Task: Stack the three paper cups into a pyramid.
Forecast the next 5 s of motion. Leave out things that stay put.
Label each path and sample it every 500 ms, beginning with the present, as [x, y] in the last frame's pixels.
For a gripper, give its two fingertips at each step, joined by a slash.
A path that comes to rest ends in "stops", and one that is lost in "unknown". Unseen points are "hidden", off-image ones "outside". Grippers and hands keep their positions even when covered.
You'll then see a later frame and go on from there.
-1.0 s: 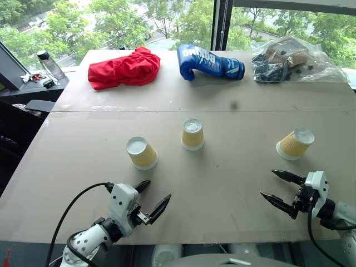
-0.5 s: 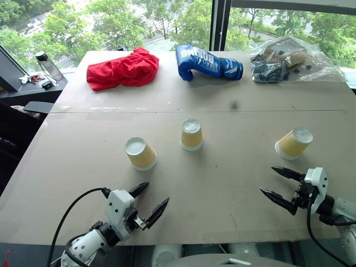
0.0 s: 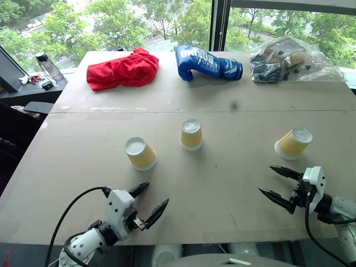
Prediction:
yellow paper cup: [141, 154] [141, 154] [136, 154] [134, 155] [135, 155] [137, 154] stops
yellow paper cup: [192, 135] [192, 135] [188, 133] [194, 131] [209, 130] [212, 130] [214, 130] [214, 130] [214, 130] [210, 129] [210, 129]
yellow paper cup: [294, 144] [294, 144] [290, 141] [288, 140] [288, 140] [290, 141] [290, 141] [291, 140] [255, 130] [239, 131] [234, 132]
left gripper: [150, 182]/[169, 199] [135, 145]/[147, 172] [135, 130]/[149, 155] [141, 121]/[156, 146] [155, 120]/[166, 147] [171, 119]/[178, 149] [177, 121]/[181, 152] [172, 124]/[176, 155] [164, 127]/[171, 155] [160, 121]/[171, 146] [142, 126]/[163, 143]
right gripper: [269, 166]/[258, 187] [217, 132]/[205, 155] [195, 120]/[180, 139] [199, 120]/[187, 133] [232, 117]/[216, 129] [280, 113]/[254, 128] [315, 123]/[285, 132] [305, 129]/[286, 134] [267, 118]/[250, 127] [250, 116]/[231, 129] [249, 120]/[234, 140]

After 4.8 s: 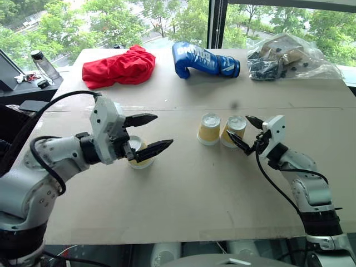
yellow paper cup: [137, 154] [141, 151] [142, 150] [143, 148] [142, 149] [142, 150] [141, 150] [141, 150] [160, 106] [202, 97] [230, 107]
left gripper: [158, 116]/[174, 140] [118, 141]/[147, 147] [113, 142]/[145, 145] [120, 135]/[150, 139] [117, 136]/[148, 140] [118, 135]/[148, 140] [121, 135]/[150, 141] [127, 136]/[155, 142] [149, 88]/[171, 98] [198, 76]/[214, 91] [230, 86]/[242, 103]
right gripper: [245, 116]/[226, 130] [254, 127]/[244, 155] [255, 139]/[250, 171] [255, 142]/[250, 174] [254, 141]/[249, 173] [254, 140]/[249, 172] [254, 139]/[248, 171] [254, 139]/[248, 171] [263, 134]/[254, 164] [275, 133]/[261, 155] [283, 134]/[264, 153]

